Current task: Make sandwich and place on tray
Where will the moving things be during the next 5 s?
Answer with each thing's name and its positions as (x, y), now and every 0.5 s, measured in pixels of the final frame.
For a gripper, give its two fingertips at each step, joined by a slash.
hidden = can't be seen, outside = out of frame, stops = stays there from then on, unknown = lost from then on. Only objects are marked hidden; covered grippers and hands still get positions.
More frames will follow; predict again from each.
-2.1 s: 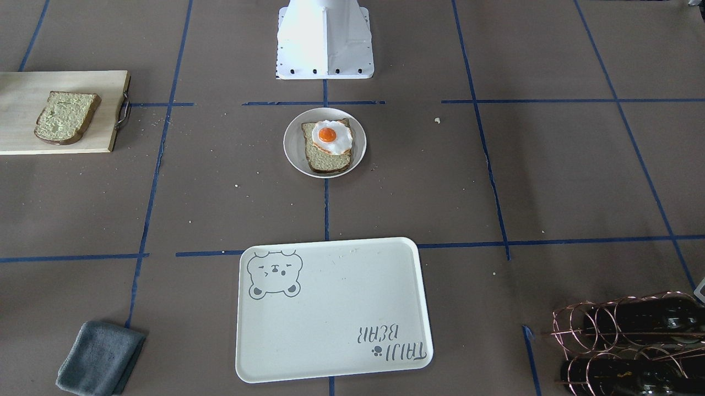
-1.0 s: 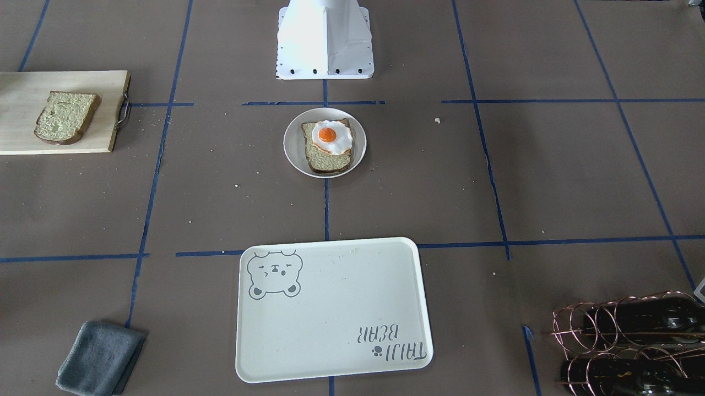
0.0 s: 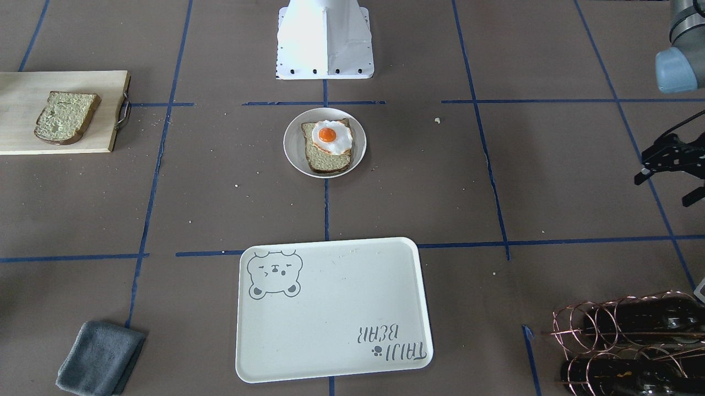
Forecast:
plain bread slice: (67, 117) (67, 117) (67, 117) (67, 117) (67, 117) (67, 117) (65, 115) (63, 114) (72, 116) (92, 119) (157, 128)
robot's left gripper: (681, 202)/(637, 182) (600, 191)/(562, 175) (563, 185)/(527, 170) (554, 188)/(518, 173) (554, 189)/(518, 175) (555, 189)/(519, 175) (555, 189)/(519, 175) (555, 188)/(519, 173) (556, 188)/(520, 173) (552, 188)/(517, 174) (519, 189)/(483, 178)
robot's right gripper: outside (8, 134)/outside (36, 120)/(0, 121) (55, 116)/(21, 117) (52, 111)/(20, 111) (54, 112)/(32, 113) (58, 111)/(37, 112) (54, 111)/(48, 111) (58, 110)/(55, 110) (73, 114)/(70, 114) (124, 129)/(122, 130)

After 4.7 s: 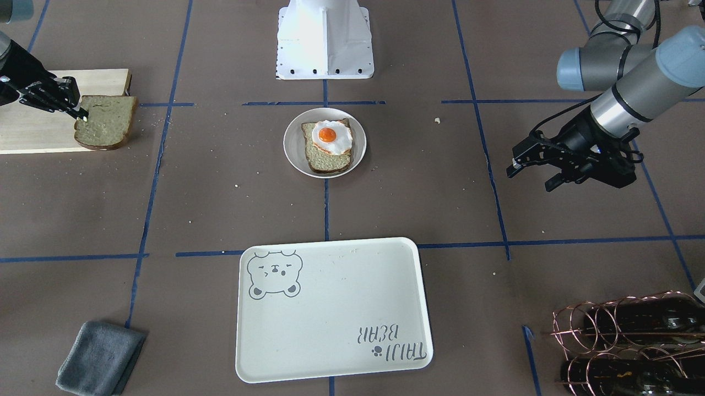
plain bread slice: (106, 122) (190, 131) (274, 139) (313, 137) (319, 138) (326, 139) stops
robot's left gripper: (543, 188)/(507, 175) (510, 188)/(475, 178) (499, 185)/(464, 175) (498, 184)/(463, 174) (493, 184)/(458, 174) (453, 177)/(418, 168) (405, 157)/(375, 152) (376, 144)/(357, 141) (369, 143)/(355, 140) (364, 142)/(355, 140) (363, 142)/(355, 141)
robot's right gripper: (88, 118)/(85, 119) (153, 138)/(151, 139) (253, 136)/(250, 136) (307, 133)/(304, 133) (312, 134)/(303, 135) (316, 137)/(285, 141) (278, 150)/(239, 152) (238, 154)/(195, 157) (228, 151)/(184, 155) (222, 144)/(179, 148) (221, 144)/(177, 148)

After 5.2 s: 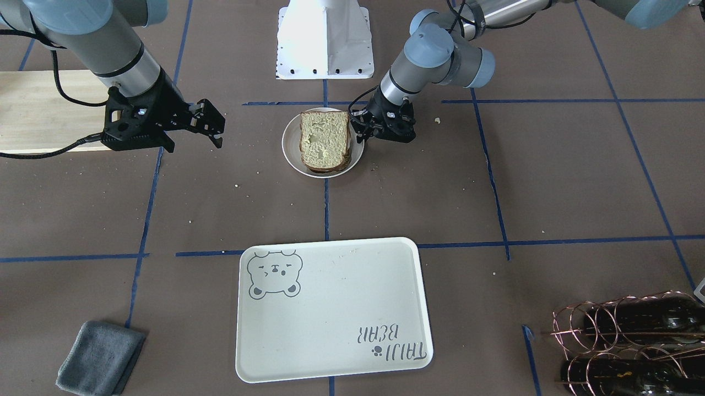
plain bread slice: (325, 140) (321, 141) (316, 179) (311, 222) (317, 254) (325, 287) (328, 304) stops
round white plate: (323, 143) (320, 143) (314, 180) (308, 221) (315, 253) (322, 286) (326, 303) stops
bread slice with fried egg: (325, 145) (322, 146) (317, 183) (312, 225) (318, 256) (325, 287) (328, 304) stops
robot's left gripper: (359, 141)/(357, 141) (358, 140)/(356, 140) (357, 147)/(356, 147) (345, 193)/(343, 193) (356, 256)/(355, 257) (356, 265)/(355, 267) (368, 251)/(352, 267) (416, 223)/(386, 238) (508, 209)/(467, 212) (617, 204)/(568, 202) outside/(684, 175)
robot's right gripper: (218, 145)/(175, 149) (183, 157)/(138, 163) (99, 179)/(45, 189) (7, 186)/outside outside outside outside outside outside outside outside

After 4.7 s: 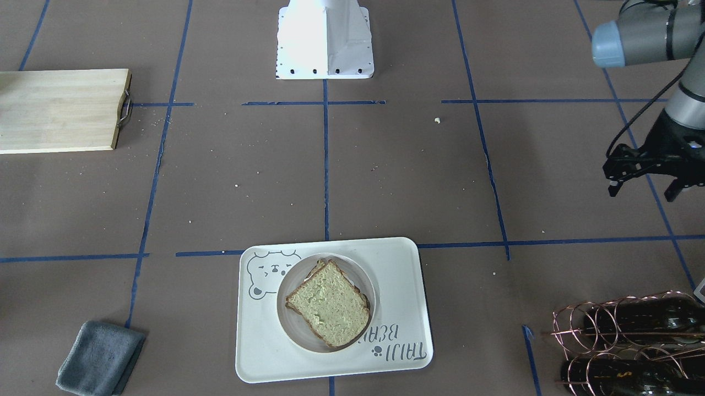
robot's left gripper: (663, 199)/(611, 194) outside outside outside outside outside outside stops

